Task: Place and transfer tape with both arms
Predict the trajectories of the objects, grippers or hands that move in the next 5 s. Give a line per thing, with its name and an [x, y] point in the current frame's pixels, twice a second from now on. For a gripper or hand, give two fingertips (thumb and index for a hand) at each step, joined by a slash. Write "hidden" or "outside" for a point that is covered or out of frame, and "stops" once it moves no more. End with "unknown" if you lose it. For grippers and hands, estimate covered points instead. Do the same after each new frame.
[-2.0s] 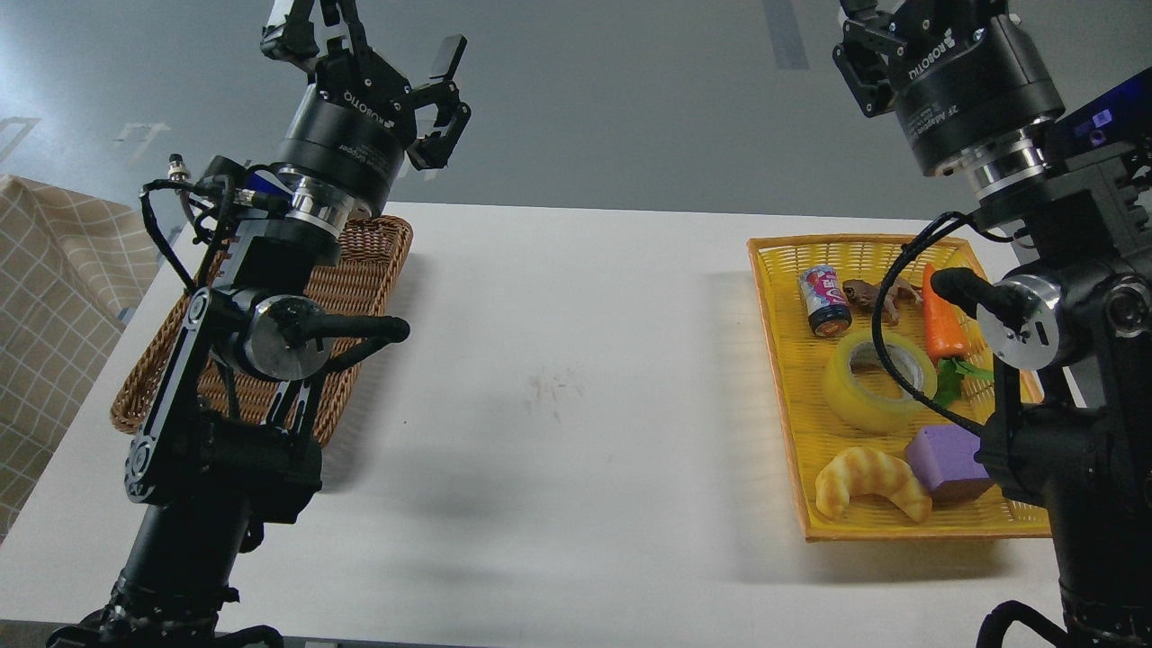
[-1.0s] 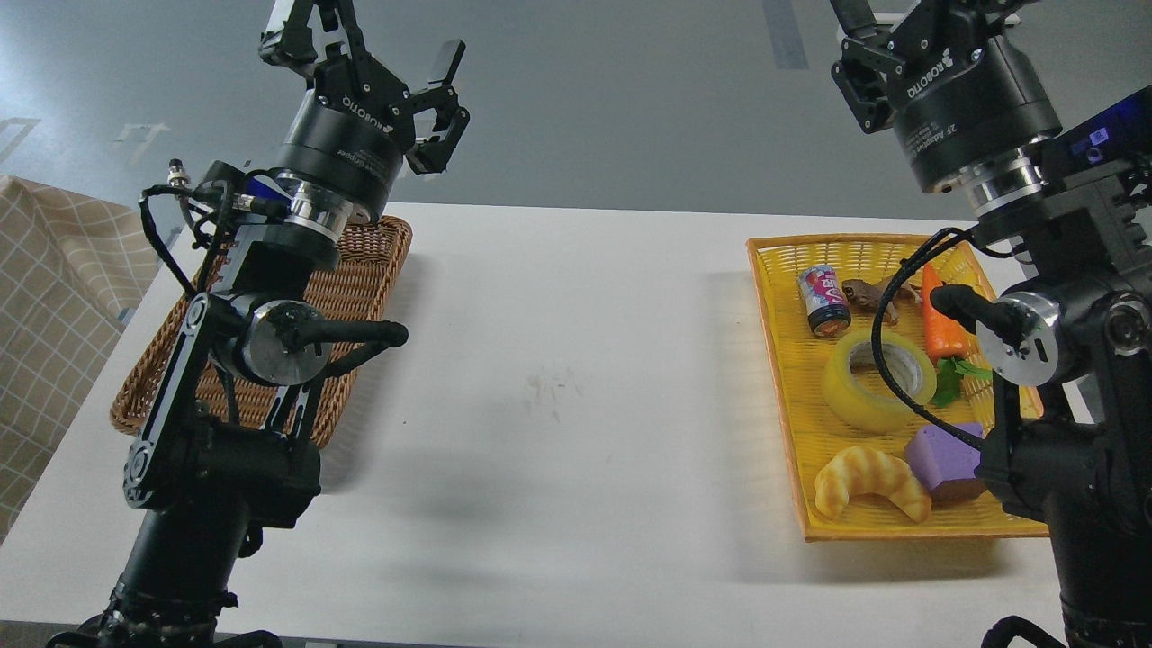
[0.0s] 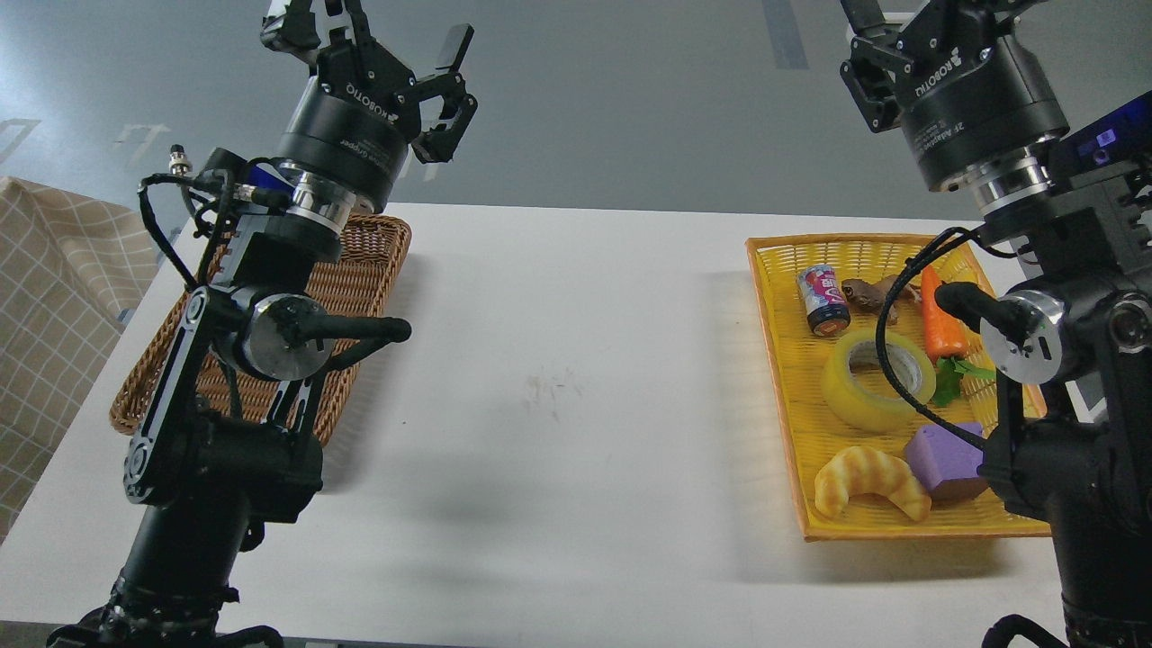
robot's left gripper: outside/[453, 22] outside/[453, 30] outside/[456, 18] outside/[462, 17] outside/[460, 33] outside/[458, 39] outside/[457, 45] outside/[452, 48] outside/[446, 56] outside/[438, 53] outside/[444, 70]
robot's right gripper: outside outside outside [1003, 12]/[1039, 60] [1028, 185]/[1091, 194] [1080, 206]/[1149, 217] [981, 301]/[1052, 304] [944, 336]/[1014, 333] [918, 336]/[987, 335] [911, 349]/[969, 348] [891, 357]/[943, 355]

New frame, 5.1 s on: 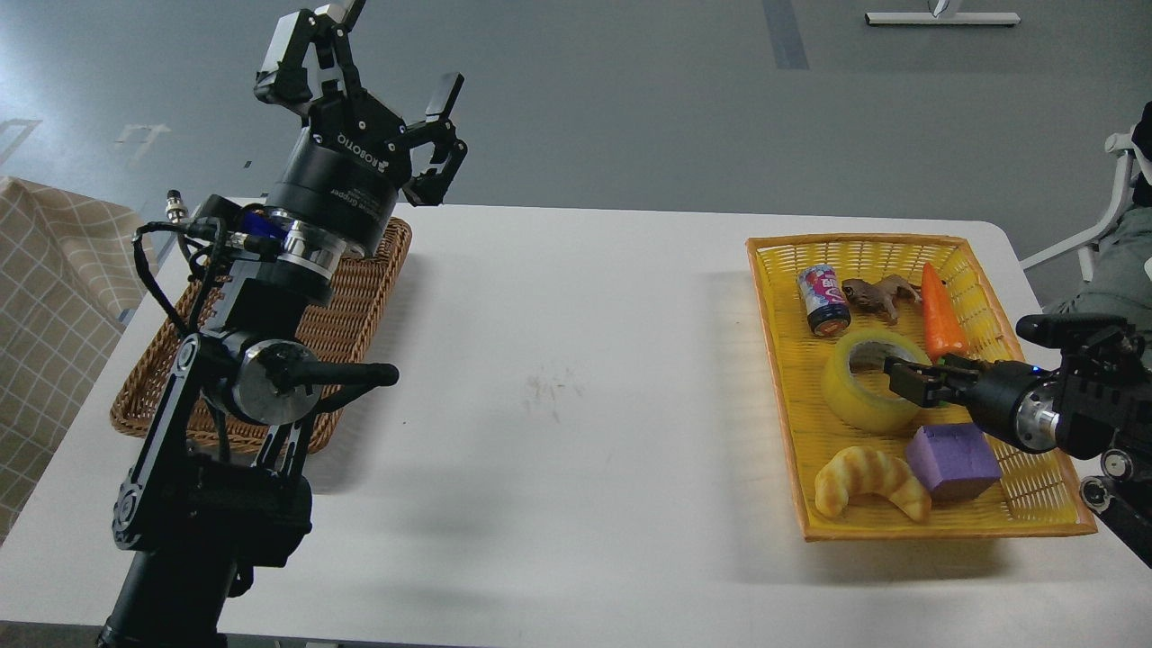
yellow tape roll: [880, 380] [873, 385] [918, 307] [760, 182] [590, 313] [576, 375] [582, 393] [592, 408] [590, 423] [593, 441] [589, 439]
robot's left gripper: outside/[444, 70] outside/[448, 79] [365, 2]/[450, 83] [371, 0]/[455, 82] [360, 2]/[445, 83] [346, 2]/[434, 82] [322, 1]/[413, 79] [319, 1]/[410, 79] [321, 2]/[412, 80] [321, 11]/[411, 88] [322, 20]/[410, 95]
robot's right gripper: [887, 362]/[939, 360] [895, 370]/[907, 370] [945, 323]/[945, 323] [827, 160]/[827, 160] [616, 278]/[616, 278] [603, 343]/[603, 343] [606, 379]/[607, 379] [613, 384]/[614, 383] [610, 403]/[616, 400] [600, 410]/[624, 396] [593, 403]/[647, 377]

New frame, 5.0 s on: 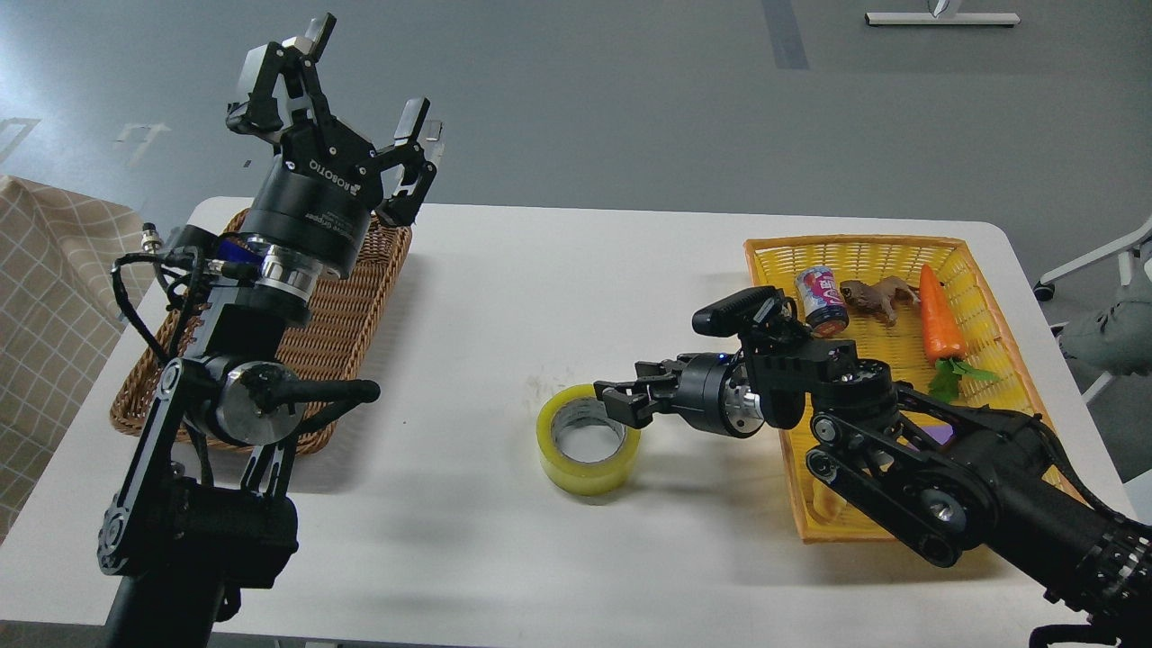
robot's left gripper: [322, 20]/[410, 95] [323, 20]/[412, 96] [345, 26]/[429, 102] [340, 24]/[425, 100] [337, 30]/[422, 105] [335, 9]/[428, 85] outside/[411, 54] [389, 33]/[436, 107] [500, 211]/[452, 211] [551, 364]/[496, 327] [592, 379]/[539, 343]
robot's right gripper: [593, 400]/[648, 373] [671, 229]/[732, 221] [832, 42]/[832, 98] outside outside outside outside outside outside outside outside

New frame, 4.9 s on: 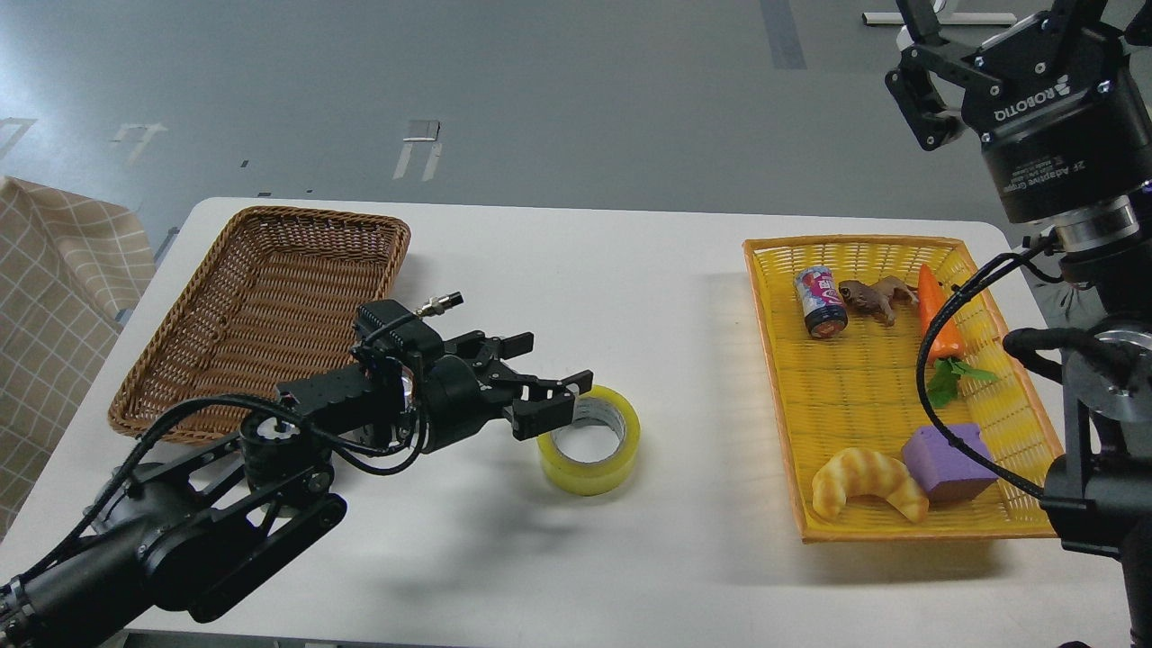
yellow tape roll: [589, 439] [589, 439] [589, 439] [589, 439] [589, 439] [589, 439] [589, 439] [589, 439] [589, 439] [596, 434] [598, 387]
bystander's hand: outside outside outside outside outside outside outside outside outside [1062, 257]/[1044, 277] [934, 226]/[922, 244]
robot's left gripper: [582, 375]/[528, 340] [633, 405]/[580, 366] [646, 421]/[595, 380] [641, 404]/[589, 366] [630, 397]/[578, 361] [619, 403]/[567, 367] [609, 414]/[559, 378] [595, 407]/[561, 383] [588, 402]/[573, 391] [580, 398]/[574, 393] [585, 361]/[579, 357]
robot's right gripper: outside outside outside outside/[928, 2] outside/[931, 3] outside/[931, 1] outside/[944, 7] outside/[947, 13] stops

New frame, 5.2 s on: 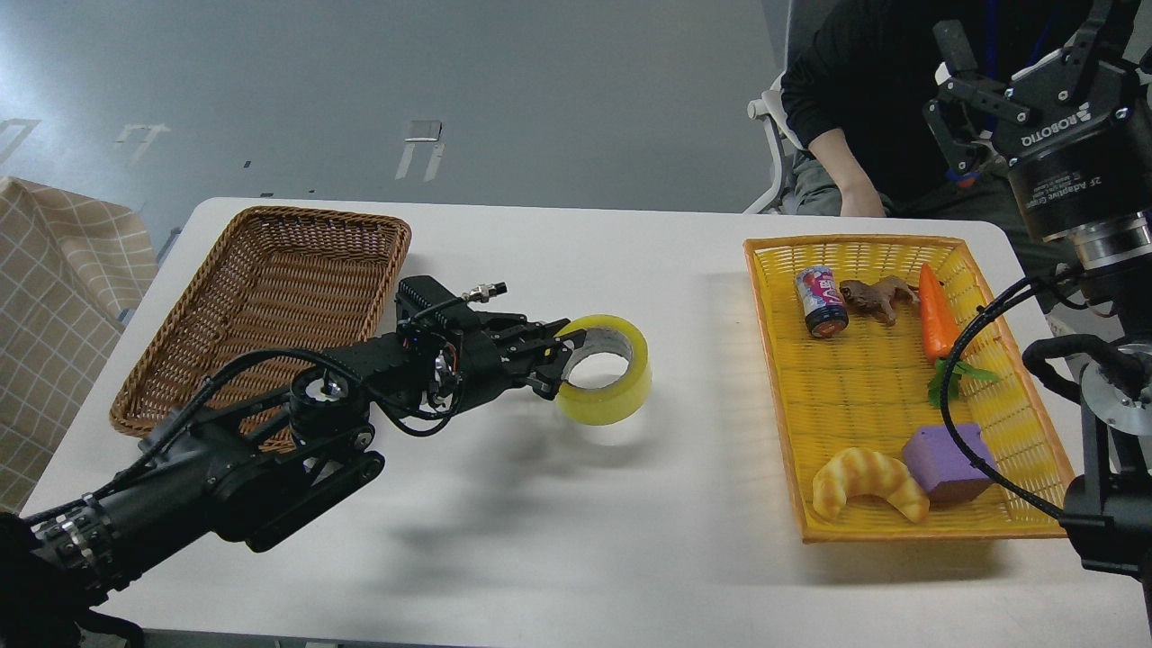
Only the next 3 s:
yellow tape roll: [599, 369] [524, 261] [395, 215] [314, 273] [279, 308] [284, 317] [284, 317]
bystander's hand: [884, 214]/[875, 230] [862, 205]/[853, 221] [921, 159]/[909, 175] outside outside outside outside
robot's left gripper: [579, 331]/[574, 327] [503, 227]/[497, 224] [367, 184]/[358, 181] [287, 258]/[278, 255] [261, 286]/[219, 275] [257, 280]/[195, 275] [300, 95]/[284, 145]
robot's right gripper: outside/[952, 17] outside/[950, 16] outside/[943, 21] outside/[941, 29] outside/[939, 36] outside/[939, 34] outside/[963, 11]

